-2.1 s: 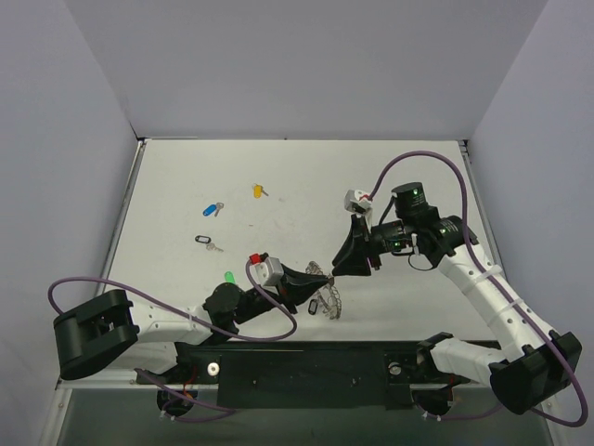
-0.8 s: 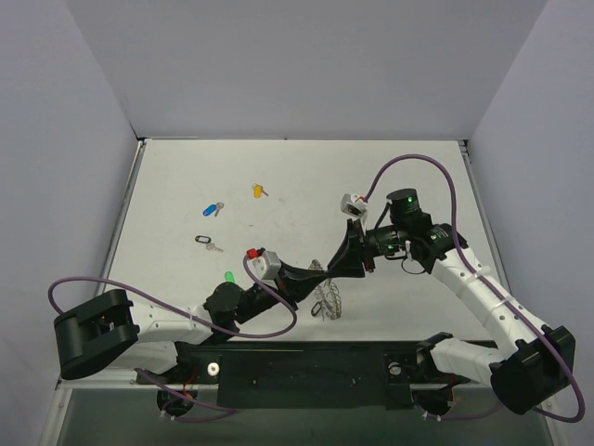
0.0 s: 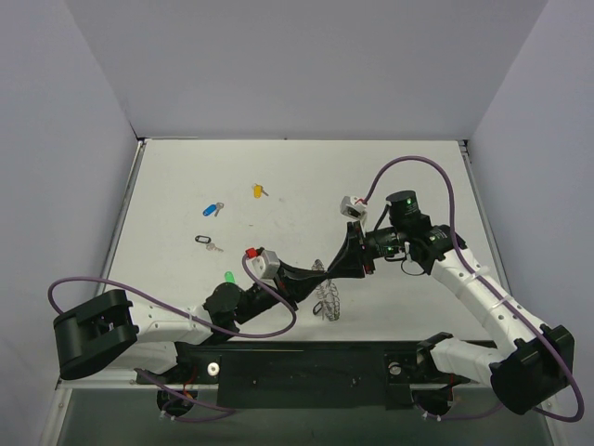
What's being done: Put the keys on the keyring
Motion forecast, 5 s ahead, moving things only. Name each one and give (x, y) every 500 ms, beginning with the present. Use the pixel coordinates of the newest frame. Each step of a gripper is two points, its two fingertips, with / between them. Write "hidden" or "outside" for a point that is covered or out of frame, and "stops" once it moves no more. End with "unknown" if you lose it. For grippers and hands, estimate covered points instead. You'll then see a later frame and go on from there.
large metal keyring with small rings: (326, 290) (326, 291) (326, 290) (328, 293) (329, 294) (330, 293) (331, 290) (337, 291) (352, 301) stops
key with black tag: (319, 308) (319, 308) (320, 308) (325, 312) (326, 314) (325, 313) (324, 308) (329, 304) (344, 311) stops
robot's left gripper: (327, 273)/(327, 273) (327, 273)/(327, 273) (327, 273)/(327, 273) (327, 274)/(327, 274) (329, 276)/(329, 276) (329, 274)/(329, 274) (325, 267)/(328, 270) (307, 239)/(313, 247) (327, 261)/(335, 279) (353, 277)/(355, 292) (356, 281)/(358, 287)
robot's right gripper: (327, 275)/(327, 270) (328, 273)/(328, 271) (329, 279)/(328, 272) (329, 276)/(329, 274) (331, 278)/(330, 276) (332, 275)/(332, 273) (334, 269)/(334, 267) (344, 271)/(344, 268) (358, 284)/(357, 281) stops

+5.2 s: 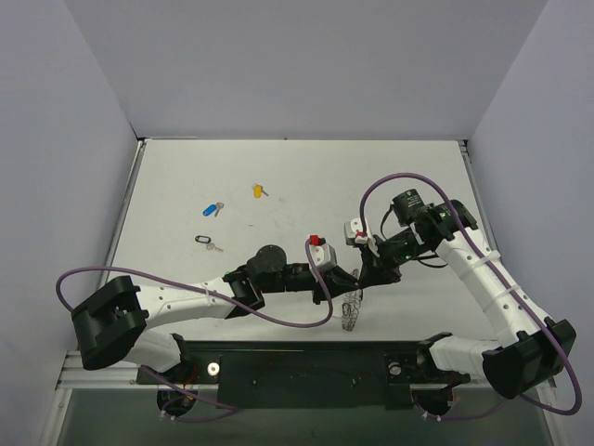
large metal keyring with small rings: (352, 300) (354, 301) (354, 301) (354, 301) (343, 303) (344, 301) (341, 300) (345, 300) (344, 299) (336, 296) (337, 300)
key with black tag: (347, 311) (344, 309) (344, 309) (344, 309) (338, 311) (340, 314) (334, 313) (338, 315) (338, 313) (331, 312) (333, 315)
robot's left gripper: (357, 282)/(358, 287) (358, 284)/(359, 287) (358, 284)/(358, 287) (358, 286)/(358, 286) (345, 287)/(345, 287) (343, 284)/(343, 284) (344, 282)/(344, 282) (344, 281)/(344, 281) (344, 282)/(344, 282) (341, 275)/(341, 275) (337, 283)/(337, 283)
robot's right gripper: (359, 287)/(358, 284) (359, 288)/(359, 285) (359, 288)/(359, 285) (359, 288)/(359, 285) (357, 291)/(355, 278) (360, 294)/(353, 276) (355, 291)/(349, 281) (353, 289)/(350, 284) (353, 290)/(352, 287) (350, 287)/(349, 284) (360, 290)/(355, 268)

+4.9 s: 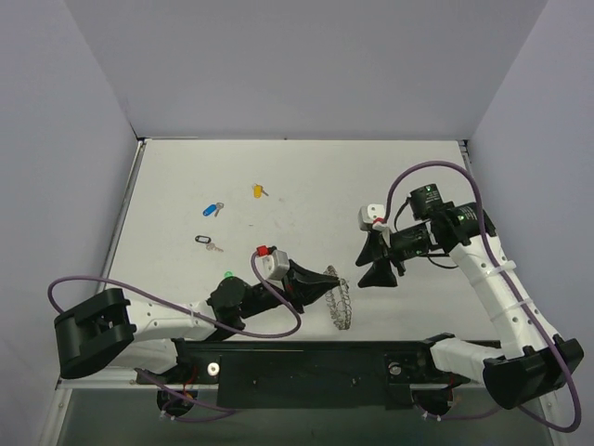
large metal keyring with small rings: (338, 298) (332, 305) (335, 306) (333, 301) (335, 301) (335, 300) (336, 296) (337, 293) (331, 289) (326, 289) (324, 293)
key with black tag: (335, 313) (326, 322) (328, 321) (329, 318) (332, 316) (331, 317) (333, 312) (335, 308) (330, 306) (325, 307) (321, 310)
robot's left gripper: (339, 280)/(339, 280) (333, 288)/(333, 288) (336, 290)/(336, 290) (336, 285)/(336, 285) (337, 285)/(337, 285) (334, 281)/(334, 281) (338, 278)/(338, 278) (337, 273)/(337, 273) (333, 269)/(333, 269) (331, 269)/(331, 269) (322, 270)/(322, 270)
robot's right gripper: (358, 284)/(355, 266) (357, 296)/(346, 274) (353, 296)/(346, 282) (347, 296)/(342, 284) (345, 291)/(343, 287) (344, 289)/(342, 286) (344, 288)/(343, 285) (340, 279)/(340, 277) (334, 276)/(334, 273) (338, 290)/(335, 278) (347, 295)/(343, 276)

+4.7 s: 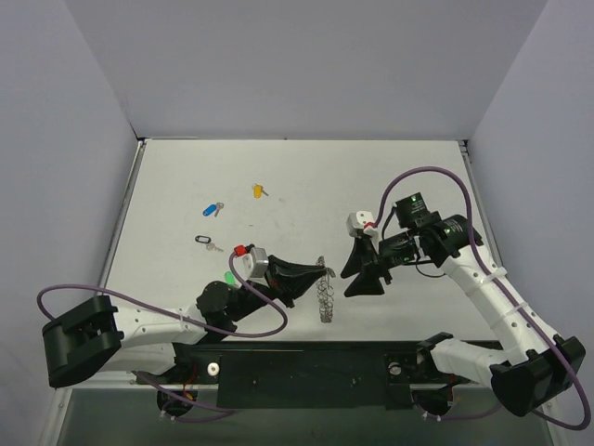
large metal keyring with small rings: (325, 290) (323, 295) (327, 296) (328, 297) (324, 297) (329, 298) (346, 299) (356, 299) stops
key with black tag: (324, 308) (320, 311) (325, 313) (324, 312) (316, 314) (319, 314) (336, 312) (346, 310) stops
robot's left gripper: (325, 268)/(325, 268) (321, 273)/(321, 273) (325, 278)/(325, 278) (328, 279)/(328, 279) (328, 278)/(328, 278) (321, 267)/(324, 277) (318, 261)/(326, 278) (343, 269)/(349, 284) (353, 272)/(356, 282) (357, 277)/(359, 283) (360, 281)/(360, 281)
robot's right gripper: (344, 293)/(341, 276) (346, 290)/(341, 270) (337, 291)/(332, 277) (333, 287)/(329, 277) (329, 284)/(328, 281) (332, 283)/(331, 280) (359, 288)/(358, 285) (363, 285)/(363, 282) stops

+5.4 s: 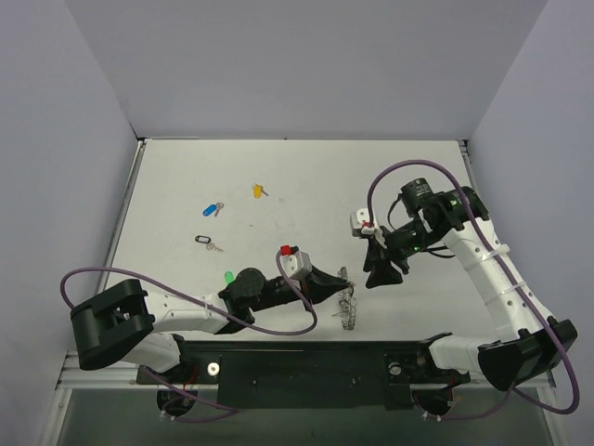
large metal keyring with small rings: (347, 298) (346, 297) (349, 297) (349, 296) (349, 296) (347, 296) (347, 296) (360, 291) stops
key with black tag: (341, 311) (338, 314) (344, 312) (343, 311) (343, 310) (337, 311) (339, 310) (352, 306) stops
robot's left gripper: (348, 283)/(348, 283) (349, 283)/(349, 283) (349, 282)/(349, 282) (349, 280)/(349, 280) (350, 278)/(350, 278) (350, 278)/(350, 278) (350, 278)/(350, 278) (339, 256)/(347, 275) (359, 268)/(364, 281) (363, 271)/(366, 280) (365, 273)/(366, 277)
robot's right gripper: (367, 285)/(364, 271) (358, 283)/(352, 267) (358, 285)/(352, 271) (357, 287)/(352, 277) (355, 286)/(352, 280) (354, 286)/(351, 280) (354, 284)/(352, 282) (367, 281)/(366, 278) stops

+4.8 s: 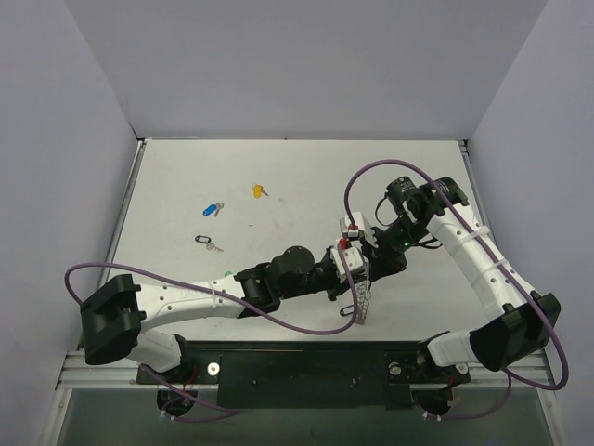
large metal keyring with small rings: (362, 293) (363, 292) (363, 293) (352, 290) (350, 288) (351, 287) (346, 287) (348, 286) (347, 283) stops
key with black tag: (349, 310) (349, 309) (348, 310) (338, 301) (340, 301) (343, 302) (335, 302) (344, 300) (344, 301) (338, 300) (335, 300)
robot's left gripper: (364, 272)/(366, 277) (366, 275)/(367, 278) (367, 278)/(367, 278) (354, 278)/(354, 278) (352, 273)/(352, 273) (352, 272)/(352, 272) (351, 270)/(351, 270) (350, 269)/(350, 269) (346, 266)/(346, 266) (346, 263)/(346, 263) (349, 268)/(349, 268)
robot's right gripper: (371, 280)/(370, 277) (370, 280)/(370, 277) (371, 282)/(370, 276) (367, 288)/(362, 273) (361, 281)/(355, 266) (359, 277)/(355, 267) (359, 275)/(356, 267) (358, 272)/(357, 269) (358, 276)/(357, 273) (359, 279)/(357, 274) (361, 275)/(356, 260)

